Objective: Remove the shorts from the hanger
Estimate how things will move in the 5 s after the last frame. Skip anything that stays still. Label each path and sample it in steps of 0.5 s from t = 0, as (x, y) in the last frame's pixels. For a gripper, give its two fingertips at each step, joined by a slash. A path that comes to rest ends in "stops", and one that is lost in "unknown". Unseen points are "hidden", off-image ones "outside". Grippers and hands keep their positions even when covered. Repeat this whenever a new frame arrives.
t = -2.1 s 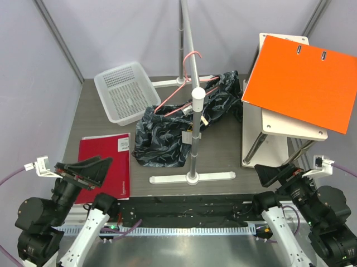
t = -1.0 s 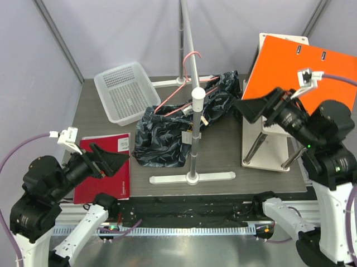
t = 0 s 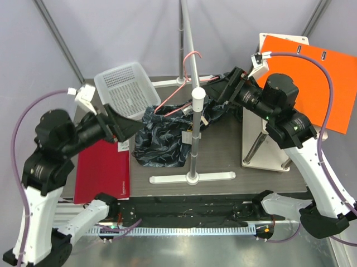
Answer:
pink wire hanger: (187, 91) (187, 91) (187, 91) (186, 89) (180, 82) (168, 75) (171, 89) (181, 111) (185, 118) (190, 124) (194, 126)
dark patterned shorts: (182, 122) (182, 122) (182, 122) (182, 120) (181, 117) (175, 117) (171, 127) (169, 143) (169, 146) (170, 147) (171, 149)
robot's left gripper: (133, 122)/(145, 122) (158, 95)/(165, 96) (170, 96)/(177, 100) (177, 96)/(178, 97) (179, 94)/(180, 94) (168, 83)/(168, 83) (157, 100)/(157, 100) (179, 117)/(179, 117) (183, 124)/(183, 124) (187, 130)/(188, 130) (175, 126)/(181, 126)
robot's right gripper: (203, 88)/(214, 91) (206, 95)/(218, 96) (209, 100)/(220, 100) (209, 104)/(220, 104) (212, 106)/(223, 105) (212, 108)/(224, 107) (211, 109)/(224, 108) (202, 107)/(215, 103) (194, 106)/(204, 99) (186, 108)/(191, 105) (192, 109)/(192, 109)

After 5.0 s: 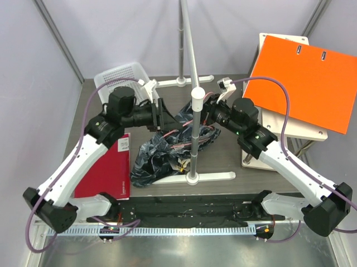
pink wire hanger: (194, 126) (197, 122) (198, 123) (198, 124) (198, 124) (198, 124) (197, 126) (195, 129) (193, 129) (180, 125) (183, 122)
dark patterned shorts: (171, 149) (174, 148) (175, 145) (176, 146) (176, 146) (177, 146) (177, 145) (178, 146) (179, 148) (180, 151) (182, 152)
robot's left gripper: (177, 126)/(182, 126) (140, 130)/(147, 131) (153, 137)/(161, 137) (162, 127)/(174, 128) (151, 120)/(167, 121) (149, 115)/(166, 116) (155, 113)/(157, 113) (145, 111)/(145, 111) (145, 120)/(145, 120) (156, 123)/(156, 123) (157, 128)/(157, 128)
robot's right gripper: (192, 109)/(192, 109) (201, 100)/(201, 100) (201, 102)/(202, 102) (203, 104)/(204, 104) (204, 104)/(205, 104) (205, 104)/(206, 104) (206, 106)/(207, 106) (212, 111)/(213, 111) (213, 111)/(213, 111) (194, 103)/(195, 103) (200, 98)/(200, 99)

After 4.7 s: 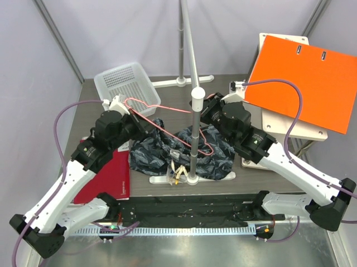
pink wire hanger: (175, 123) (189, 120) (198, 119) (197, 123) (188, 134) (187, 144) (187, 144) (179, 138) (161, 125) (142, 97) (166, 59)
robot's left gripper: (156, 124)/(156, 124) (155, 131)/(155, 131) (187, 142)/(187, 142) (169, 143)/(178, 139) (125, 150)/(135, 149) (137, 136)/(155, 141) (147, 150)/(159, 160) (152, 157)/(158, 161) (145, 152)/(145, 153) (126, 135)/(127, 135) (151, 92)/(152, 92)
robot's right gripper: (192, 103)/(193, 103) (217, 99)/(218, 99) (222, 103)/(223, 104) (218, 105)/(219, 105) (198, 111)/(199, 111) (190, 120)/(190, 120) (189, 122)/(189, 121) (188, 122)/(188, 122) (186, 118)/(206, 114) (217, 109)/(236, 114) (221, 111)/(239, 116)

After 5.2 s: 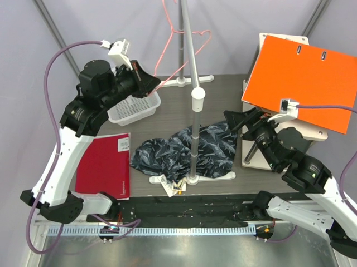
pink wire hanger: (178, 45) (184, 49) (186, 52) (190, 48) (188, 52) (193, 48) (190, 47) (188, 47) (181, 51) (187, 51) (185, 48)
dark patterned shorts: (185, 154) (185, 154) (185, 154) (185, 154) (185, 154) (185, 154) (186, 154) (186, 153) (186, 152) (157, 149) (125, 119)
robot's left gripper: (159, 80)/(160, 80) (166, 80)/(166, 80) (163, 82)/(166, 82) (124, 100)/(144, 96) (128, 146)/(145, 135) (151, 168)/(164, 155) (160, 173)/(174, 161) (170, 168)/(175, 163) (166, 156)/(166, 156) (137, 130)/(137, 130) (116, 81)/(116, 81)
robot's right gripper: (226, 111)/(242, 116) (227, 111)/(244, 116) (226, 112)/(242, 116) (223, 113)/(240, 118) (220, 116)/(238, 120) (220, 118)/(238, 122) (221, 118)/(238, 123) (222, 118)/(239, 123) (224, 119)/(241, 123) (224, 119)/(241, 123) (226, 118)/(244, 123)

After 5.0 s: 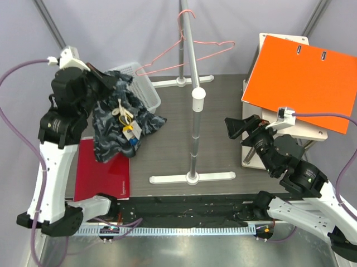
dark patterned shorts: (123, 117) (116, 81) (121, 69) (119, 82) (126, 92) (129, 97) (128, 99) stops
robot's left gripper: (114, 77)/(114, 77) (92, 21)/(92, 21) (120, 26)/(120, 26) (106, 45)/(106, 45) (131, 70)/(131, 70) (140, 82)/(140, 82) (126, 97)/(126, 96) (119, 103)/(125, 90) (151, 126)/(162, 119) (165, 155)/(175, 153) (162, 173)/(167, 174)
robot's right gripper: (227, 118)/(244, 123) (230, 116)/(246, 121) (233, 117)/(249, 121) (233, 117)/(249, 121) (233, 117)/(249, 121) (232, 117)/(248, 121) (231, 117)/(248, 121) (231, 117)/(248, 121) (228, 120)/(245, 122) (217, 149)/(231, 144) (218, 162)/(228, 161)

